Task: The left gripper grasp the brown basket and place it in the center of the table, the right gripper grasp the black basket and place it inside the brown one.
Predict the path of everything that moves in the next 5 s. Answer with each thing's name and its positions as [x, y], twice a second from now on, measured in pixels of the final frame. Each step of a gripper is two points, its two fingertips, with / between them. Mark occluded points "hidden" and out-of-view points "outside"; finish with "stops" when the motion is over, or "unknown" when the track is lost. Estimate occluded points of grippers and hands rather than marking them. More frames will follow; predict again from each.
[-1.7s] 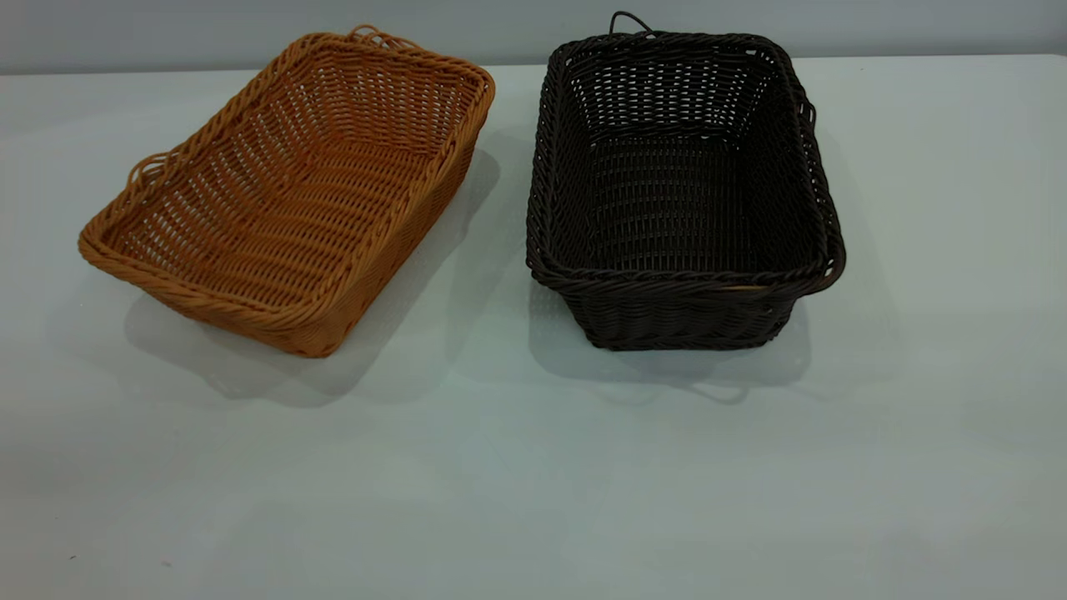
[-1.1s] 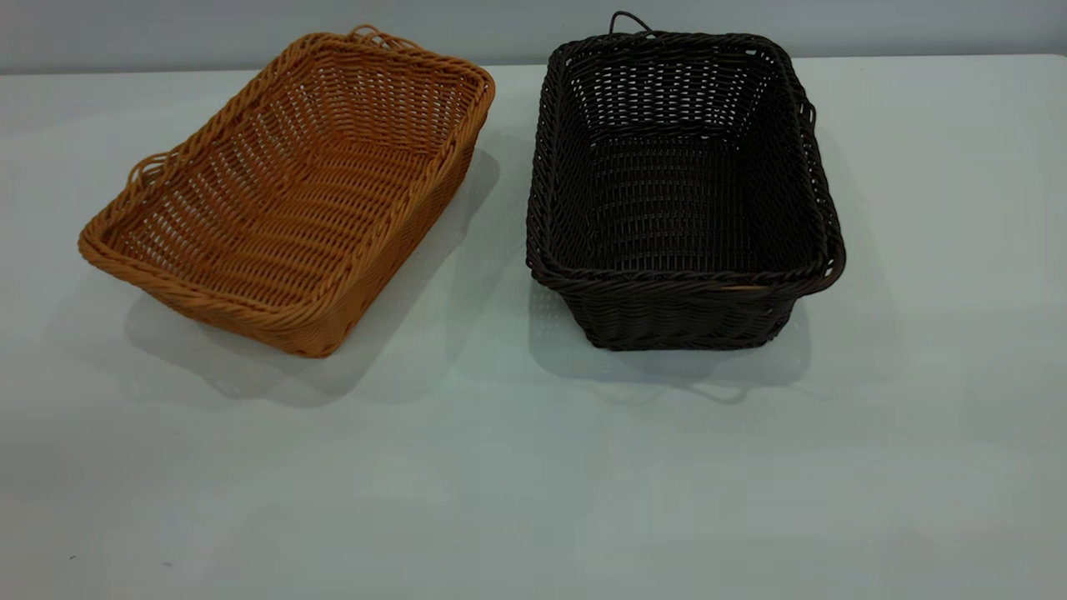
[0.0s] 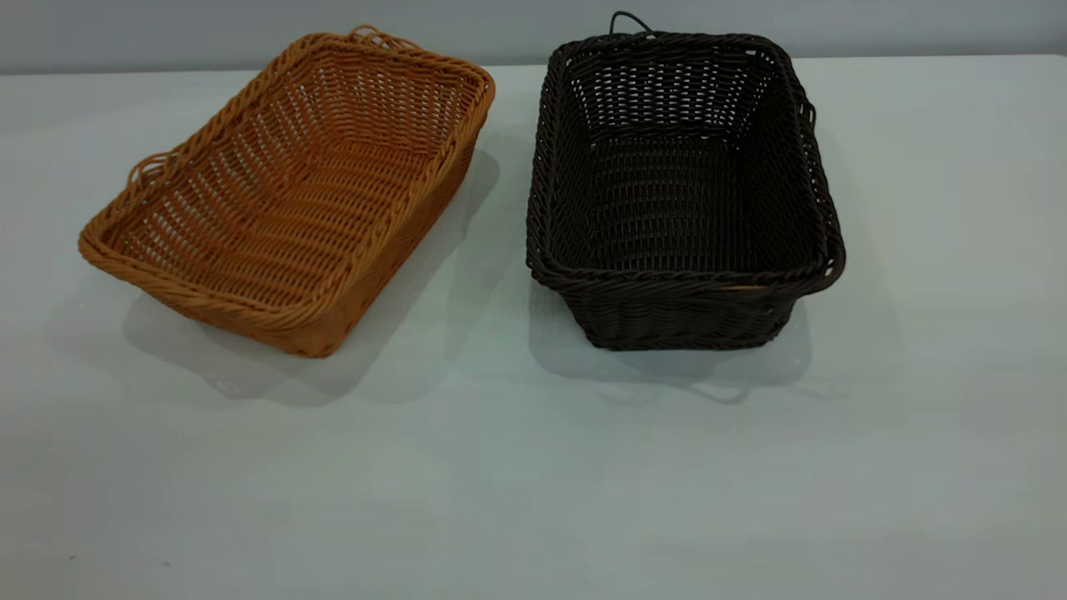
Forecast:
brown wicker basket: [293, 192] [293, 192] [293, 192] [293, 192] [293, 192] [293, 192] [293, 192] [305, 182] [331, 182] [394, 219] [481, 269]
black wicker basket: [682, 188] [682, 188] [682, 188] [682, 188] [685, 188] [684, 188] [684, 188] [677, 184] [725, 103] [801, 22] [836, 12]
robot's left gripper: outside outside outside outside outside [30, 5]/[108, 15] [176, 139]/[235, 145] [206, 183]/[232, 186] [221, 175]/[229, 176] [381, 177]/[382, 184] [472, 191]/[471, 199]
robot's right gripper: outside outside [686, 198]/[765, 210] [566, 255]/[609, 339] [627, 280]/[649, 344] [647, 283]/[663, 345] [642, 283]/[658, 346] [645, 304]/[650, 325] [697, 225]/[700, 238] [858, 100]/[866, 113] [904, 45]/[911, 59]

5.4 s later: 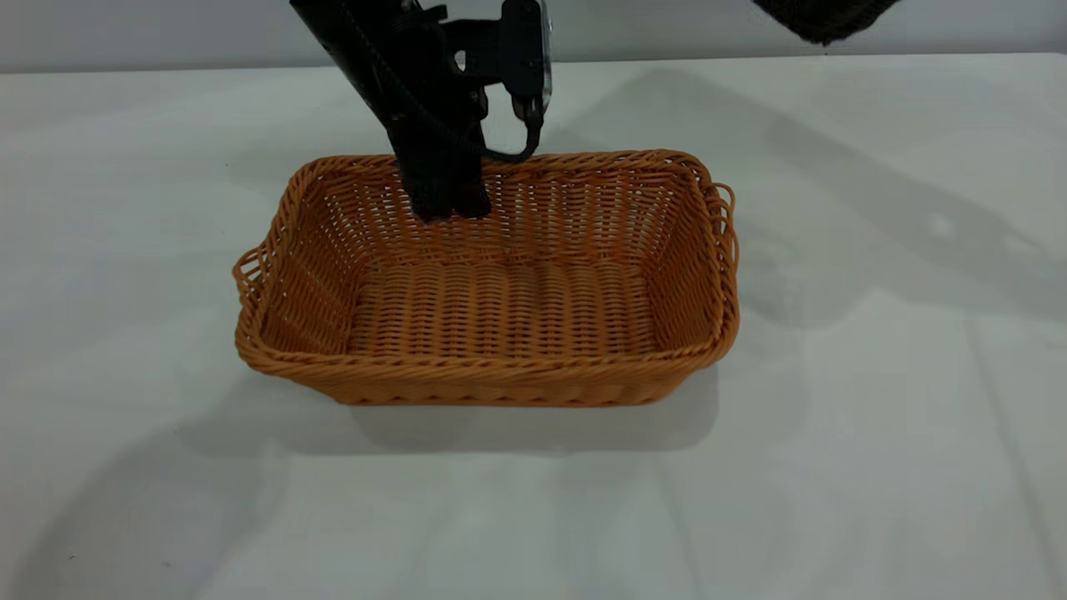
black wicker basket: [825, 3] [872, 2] [495, 80] [495, 170] [495, 232] stops
robot's left gripper: [481, 176]/[481, 210] outside/[448, 3] outside outside outside outside outside outside outside outside outside
robot's right gripper: outside outside [728, 105]/[741, 112] [688, 234]/[701, 237] [667, 231]/[722, 241] [702, 19]/[777, 22] outside outside outside outside outside

